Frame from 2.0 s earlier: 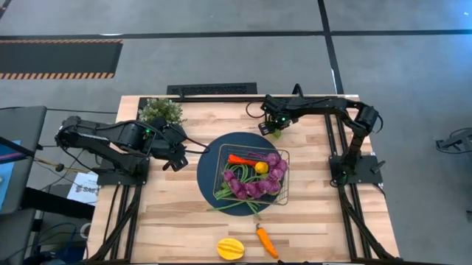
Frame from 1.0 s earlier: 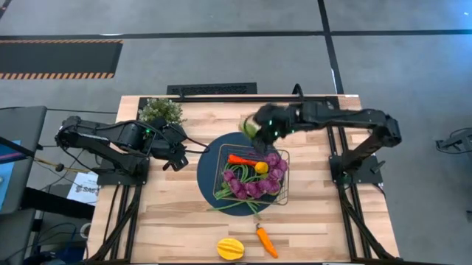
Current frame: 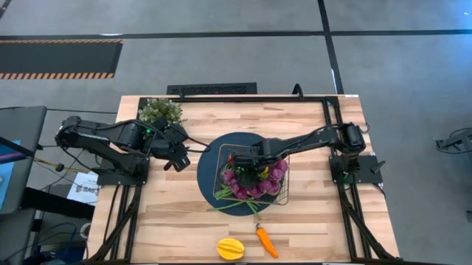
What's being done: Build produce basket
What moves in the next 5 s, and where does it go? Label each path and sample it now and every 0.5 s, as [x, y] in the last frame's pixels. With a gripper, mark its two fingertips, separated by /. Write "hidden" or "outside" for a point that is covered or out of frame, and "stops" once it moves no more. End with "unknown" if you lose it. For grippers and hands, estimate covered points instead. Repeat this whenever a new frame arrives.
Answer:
green cucumber: [249, 172] [249, 172] [249, 172] [249, 172] [249, 172] [249, 172] [249, 171] [248, 171] [242, 199] [230, 183] [231, 177]
wire basket: [252, 174] [252, 174] [252, 174] [252, 174] [252, 174] [252, 174] [252, 174] [251, 174] [247, 196] [238, 184] [240, 178]
red-orange carrot: [243, 160] [243, 160] [243, 160] [243, 160] [243, 160] [243, 160] [242, 160] [242, 160] [229, 194] [221, 180] [221, 174]
small yellow fruit: [261, 168] [261, 168] hidden [261, 168] [261, 168] [261, 168] [261, 168] [260, 167] [248, 186] [242, 171] [242, 166]
purple onion bunch: [257, 180] [257, 180] [257, 180] [257, 180] [257, 180] [257, 180] [257, 179] [256, 179] [252, 197] [244, 184] [245, 178]
long green beans: [239, 188] [239, 188] [239, 188] [239, 188] [239, 188] [239, 188] [239, 188] [238, 188] [246, 216] [237, 203] [237, 197]
robot's right gripper: [248, 176]/[252, 168] [248, 172]/[257, 159] [265, 171]/[275, 158] [285, 189]/[298, 178] [294, 189]/[308, 182] [281, 178]/[296, 172] [281, 184]/[294, 177] [281, 183]/[288, 180] [278, 176]/[279, 175] [270, 163]/[270, 162] [269, 159]/[271, 158]

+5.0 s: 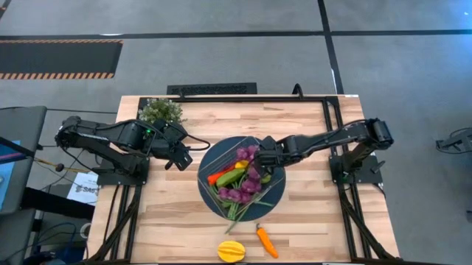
robot's left gripper: [182, 138]/[189, 147] [182, 138]/[189, 147] [182, 138]/[189, 147] [182, 138]/[189, 147] [182, 138]/[189, 147] [182, 138]/[189, 147] [182, 138]/[189, 147] [182, 137]/[189, 146] [183, 140]/[189, 150] [191, 163]/[193, 175] [190, 177]/[193, 188]
robot's right gripper: [269, 159]/[271, 158] [268, 161]/[271, 158] [266, 158]/[270, 153] [271, 167]/[278, 160] [280, 176]/[288, 168] [297, 195]/[306, 188] [308, 208]/[317, 202] [301, 222]/[310, 215] [286, 224]/[294, 218] [289, 196]/[297, 191] [282, 192]/[289, 186]

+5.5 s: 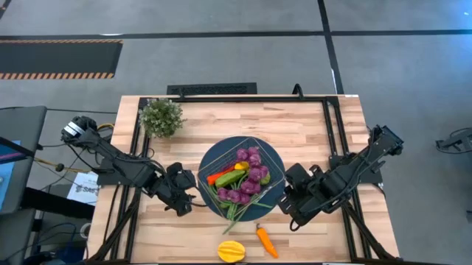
green cucumber: [231, 177] [231, 177] [235, 173] [235, 172] [235, 172] [235, 172] [235, 172] [237, 172] stops
red-orange carrot: [221, 175] [222, 174] [227, 168] [228, 166] [228, 166] [228, 166] [229, 166] [231, 166] stops
small yellow fruit: [242, 167] [243, 167] [248, 167] [249, 167] [249, 167] [249, 167] [250, 167] [252, 168] stops
robot's left gripper: [193, 185]/[196, 196] [197, 171]/[200, 181] [198, 157]/[202, 167] [198, 148]/[202, 157] [193, 163]/[197, 172] [199, 157]/[204, 166] [199, 146]/[204, 155] [204, 144]/[209, 152] [192, 152]/[197, 160] [189, 168]/[194, 176] [203, 168]/[208, 177]

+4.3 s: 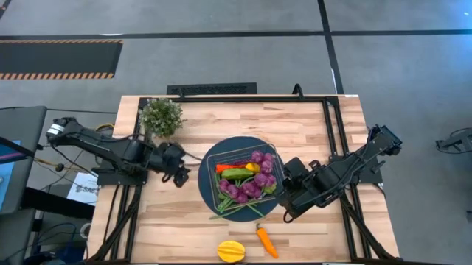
robot's left gripper: [185, 161]/[190, 169] [199, 172]/[204, 180] [209, 161]/[214, 169] [203, 158]/[208, 166] [196, 162]/[201, 171] [196, 161]/[201, 170] [194, 163]/[199, 171] [186, 163]/[192, 171] [185, 184]/[189, 193] [196, 194]/[198, 203] [210, 202]/[209, 213]
robot's right gripper: [284, 180]/[290, 176] [285, 180]/[290, 175] [285, 180]/[291, 175] [289, 178]/[295, 174] [300, 167]/[300, 167] [291, 169]/[292, 169] [281, 164]/[281, 164] [285, 157]/[285, 157] [286, 165]/[286, 165] [284, 168]/[284, 168] [284, 170]/[285, 170]

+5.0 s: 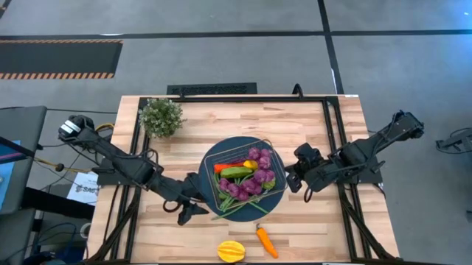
robot's left gripper: [210, 202]/[209, 213] [210, 221]/[208, 227] [225, 225]/[223, 231] [222, 234]/[220, 240] [220, 241]/[217, 247] [228, 234]/[226, 240] [227, 235]/[225, 241] [226, 233]/[225, 240] [226, 225]/[226, 231] stops

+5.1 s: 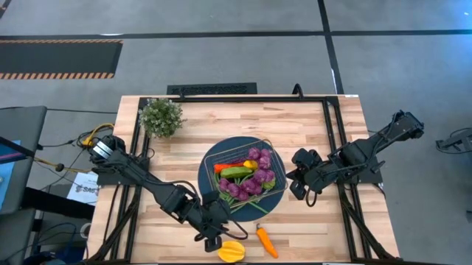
yellow star fruit: [231, 251] [231, 251] [231, 251] [231, 251] [231, 251] [231, 251] [232, 252] [236, 251] [243, 235] [237, 180] [238, 167]
robot's left gripper: [228, 223]/[228, 229] [229, 221]/[229, 226] [227, 233]/[226, 239] [227, 232]/[226, 238] [225, 246]/[222, 255] [230, 248]/[227, 258] [227, 248]/[226, 255] [228, 250]/[228, 250] [236, 240]/[236, 240] [223, 183]/[223, 183] [230, 161]/[230, 161]

